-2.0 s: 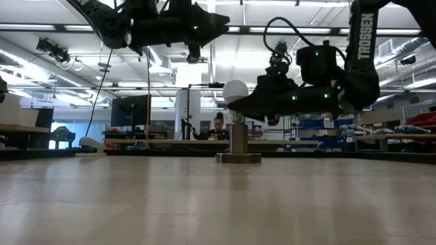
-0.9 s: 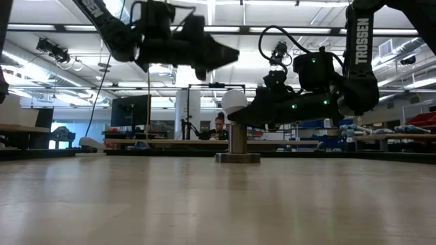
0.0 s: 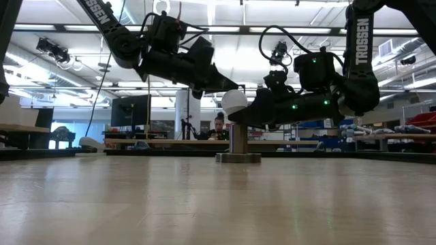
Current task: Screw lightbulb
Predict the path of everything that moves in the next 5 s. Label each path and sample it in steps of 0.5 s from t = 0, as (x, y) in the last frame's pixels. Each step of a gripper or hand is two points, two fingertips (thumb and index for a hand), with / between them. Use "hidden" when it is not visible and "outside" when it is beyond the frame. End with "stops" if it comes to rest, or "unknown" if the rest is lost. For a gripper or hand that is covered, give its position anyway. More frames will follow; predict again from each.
white light bulb: (236, 109) (236, 109) (237, 109) (234, 109) (209, 124) (154, 143) (146, 147) (145, 148) (142, 148) (165, 148) (187, 148)
robot's left gripper: (238, 88)/(238, 87) (238, 89)/(238, 89) (238, 87)/(238, 87) (239, 87)/(239, 87) (240, 85)/(240, 85) (224, 79)/(224, 79) (175, 104)/(176, 104) (155, 130)/(155, 130) (160, 145)/(160, 145) (173, 132)/(173, 132) (174, 137)/(174, 137)
robot's right gripper: (229, 119)/(233, 121) (229, 116)/(234, 119) (228, 115)/(235, 119) (228, 107)/(235, 111) (235, 105)/(241, 109) (239, 118)/(244, 121) (217, 86)/(222, 97) (196, 63)/(202, 75) (195, 64)/(200, 75) stops

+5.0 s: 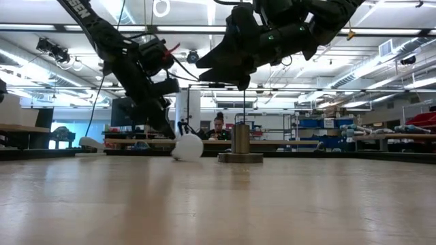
white light bulb: (187, 148) (203, 148) (202, 148) (207, 148) (212, 148) (211, 148) (210, 148) (206, 148) (207, 148) (211, 148) (215, 148)
robot's left gripper: (174, 137)/(174, 137) (186, 143)/(186, 143) (196, 137)/(200, 137) (196, 155)/(202, 157) (203, 147)/(210, 148) (204, 148)/(208, 149) (205, 134)/(207, 134) (199, 133)/(201, 133) (191, 150)/(200, 150) (200, 147)/(208, 148) (204, 151)/(209, 151)
robot's right gripper: (197, 66)/(200, 78) (198, 66)/(200, 77) (198, 67)/(200, 78) (198, 68)/(200, 78) (198, 67)/(200, 78) (198, 67)/(200, 78) (199, 54)/(201, 66) (218, 18)/(218, 32) (216, 27)/(217, 40) stops

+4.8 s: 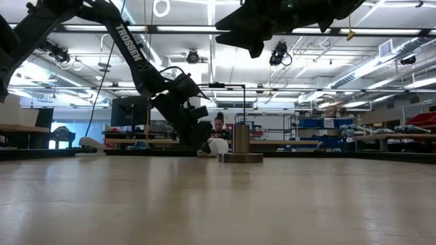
white light bulb: (214, 148) (216, 148) (216, 148) (214, 148) (216, 148) (217, 148) (219, 148) (219, 148) (220, 148) (220, 148) (222, 114)
human hand: outside outside outside outside outside outside (63, 80)/(54, 58) (66, 89)/(57, 62) (46, 122)/(38, 93) (9, 168)/(6, 140) outside
robot's left gripper: (203, 151)/(209, 152) (205, 150)/(208, 151) (205, 129)/(205, 129) (200, 134)/(201, 135) (204, 147)/(204, 147) (201, 148)/(201, 149) (212, 141)/(210, 146) (212, 141)/(209, 146) (211, 144)/(208, 148) (212, 152)/(209, 156) (211, 131)/(210, 133)
robot's right gripper: (216, 26)/(216, 39) (217, 27)/(216, 40) (217, 22)/(217, 34) (220, 37)/(222, 47) (219, 39)/(221, 46) (220, 41)/(221, 48) (221, 45)/(222, 52) (221, 44)/(222, 50) (221, 42)/(221, 49) stops

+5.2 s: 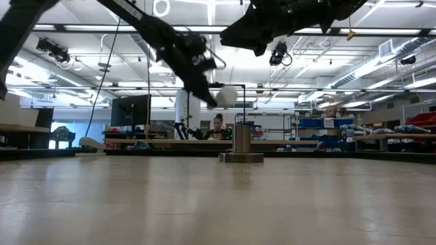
white light bulb: (223, 97) (225, 50) (225, 39) (220, 25) (223, 19) (225, 23) (225, 24) (236, 13) (247, 40) (245, 82) (242, 105)
robot's left gripper: (215, 106)/(215, 106) (221, 61)/(221, 58) (227, 53)/(226, 49) (224, 38)/(221, 33) (228, 33)/(226, 28) (229, 41)/(227, 36) (229, 43)/(227, 37) (226, 58)/(224, 52) (225, 62)/(223, 57) (225, 60)/(225, 56) (225, 58)/(225, 54)
robot's right gripper: (220, 35)/(221, 42) (227, 26)/(227, 34) (231, 30)/(231, 39) (232, 18)/(235, 32) (228, 8)/(231, 27) (212, 13)/(217, 29) (212, 14)/(217, 29) (223, 4)/(227, 18) (235, 41)/(240, 50) (232, 82)/(238, 89) (229, 107)/(236, 113)

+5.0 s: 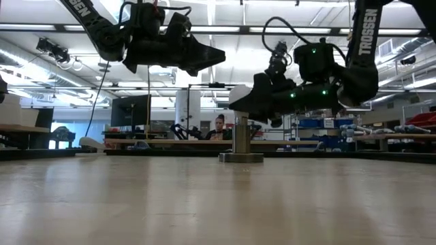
robot's left gripper: (225, 58)/(225, 54) (227, 56)/(227, 52) (235, 78)/(238, 75) (229, 93)/(232, 92) (236, 95)/(236, 95) (243, 99)/(243, 99) (244, 99)/(244, 99) (243, 100)/(243, 100) (242, 102)/(242, 102) stops
robot's right gripper: (229, 107)/(236, 113) (229, 115)/(235, 120) (229, 120)/(235, 123) (229, 120)/(235, 122) (229, 118)/(235, 120) (229, 118)/(235, 120) (229, 118)/(235, 120) (228, 118)/(236, 122) (228, 117)/(236, 122) (227, 121)/(235, 125) (233, 122)/(241, 126)

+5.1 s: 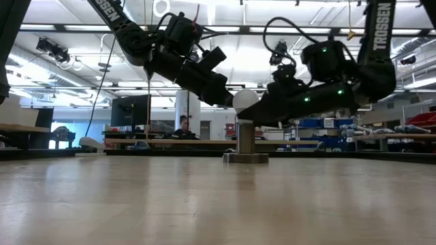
robot's left gripper: (240, 103)/(240, 104) (239, 103)/(239, 103) (238, 104)/(238, 104) (237, 106)/(237, 106) (233, 110)/(233, 110) (228, 115)/(228, 115) (228, 135)/(228, 135) (231, 146)/(231, 146) (231, 150)/(231, 150) stops
robot's right gripper: (238, 117)/(246, 121) (263, 108)/(266, 114) (241, 63)/(244, 67) (238, 85)/(238, 85) (239, 95)/(240, 95) (240, 96)/(240, 96) (239, 96)/(240, 96) (240, 96)/(240, 96) (239, 95)/(240, 95) (233, 88)/(237, 89) (234, 78)/(239, 80)

